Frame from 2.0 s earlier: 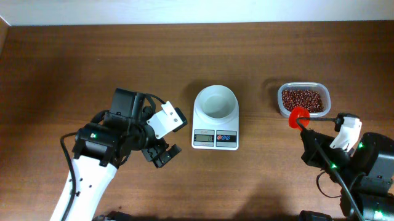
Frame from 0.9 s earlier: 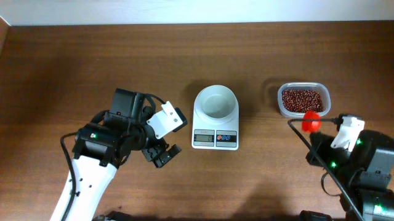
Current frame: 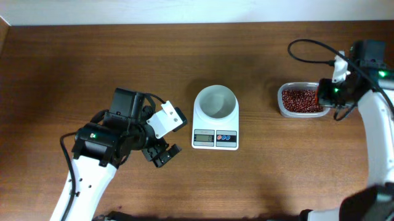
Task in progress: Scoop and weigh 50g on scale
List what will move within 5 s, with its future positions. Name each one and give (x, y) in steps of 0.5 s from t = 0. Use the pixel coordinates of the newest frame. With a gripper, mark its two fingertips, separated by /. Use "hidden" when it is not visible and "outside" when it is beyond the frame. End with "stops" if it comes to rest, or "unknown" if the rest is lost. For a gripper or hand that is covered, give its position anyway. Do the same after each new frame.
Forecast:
red measuring scoop: (321, 97) (321, 106) (318, 106) (315, 106) (318, 104) (318, 101) (310, 95) (302, 89) (266, 89) (223, 94) (224, 95)
robot's right gripper: (323, 99)/(323, 99) (323, 102)/(323, 102) (316, 104)/(317, 104) (310, 107)/(310, 107) (322, 106)/(322, 106) (326, 105)/(326, 105) (335, 105)/(335, 105) (326, 95)/(326, 95) (274, 91)/(274, 92) (234, 96)/(234, 96) (230, 97)/(230, 97)

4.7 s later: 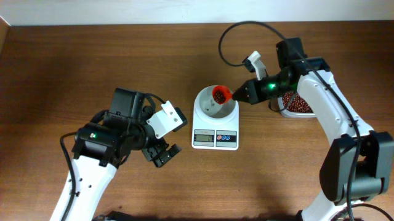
robot's right gripper: (234, 96)/(234, 96) (231, 98)/(231, 98) (229, 100)/(229, 100) (226, 101)/(226, 101) (227, 98)/(227, 98) (231, 99)/(232, 99) (226, 97)/(226, 97) (270, 80)/(271, 80) (317, 91)/(317, 91) (306, 95)/(306, 95) (318, 99)/(318, 99)

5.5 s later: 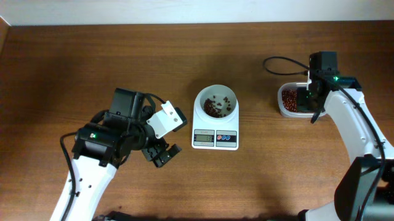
red measuring scoop: hidden hidden (296, 99) (300, 100) (303, 101) (311, 101) (315, 99) (314, 94) (314, 89) (286, 87) (251, 91)
robot's right gripper: (309, 103)/(310, 103) (294, 102)/(294, 102) (293, 102)/(293, 102) (299, 105)/(299, 105) (306, 108)/(306, 108) (317, 107)/(317, 107) (322, 106)/(322, 106) (321, 103)/(321, 103) (322, 98)/(322, 98) (294, 95)/(294, 95) (262, 98)/(262, 98)

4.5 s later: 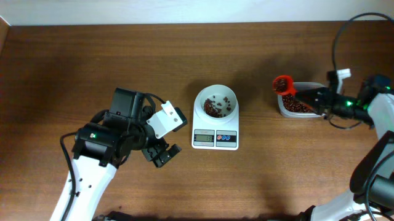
red measuring scoop: (286, 87) (251, 91) (231, 97) (226, 99) (227, 97) (226, 96) (223, 97) (226, 96) (232, 93) (231, 96) (229, 98)
robot's right gripper: (294, 95)/(294, 95) (262, 98)/(262, 98) (242, 104)/(242, 104) (238, 104)/(238, 104) (238, 101)/(238, 101) (238, 101)/(238, 101) (232, 104)/(232, 104) (236, 104)/(236, 103) (242, 101)/(242, 101) (236, 106)/(236, 106) (236, 106)/(237, 106)

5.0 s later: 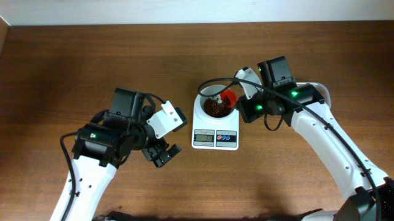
red measuring scoop: (229, 98) (228, 94) (225, 92) (225, 91) (243, 77) hidden hidden hidden hidden (307, 102) (306, 102)
robot's right gripper: (236, 106)/(237, 106) (236, 102)/(236, 102) (233, 101)/(233, 101) (233, 100)/(233, 100) (254, 90)/(254, 90) (308, 95)/(308, 95) (312, 107)/(312, 107) (311, 108)/(311, 108) (298, 106)/(299, 106) (302, 107)/(302, 107) (310, 106)/(310, 106)

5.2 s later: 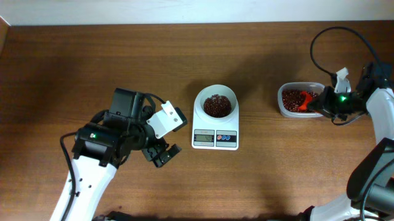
red measuring scoop: (306, 101) (303, 101) (308, 102) (309, 99) (283, 96) (257, 93) (237, 94) (229, 100) (228, 98) (226, 96) (225, 94)
robot's right gripper: (307, 105)/(307, 106) (303, 106)/(303, 106) (315, 108)/(315, 108) (320, 105)/(320, 105) (315, 98)/(315, 98) (268, 96)/(268, 96) (246, 100)/(246, 100) (240, 105)/(241, 105) (235, 101)/(235, 101) stops

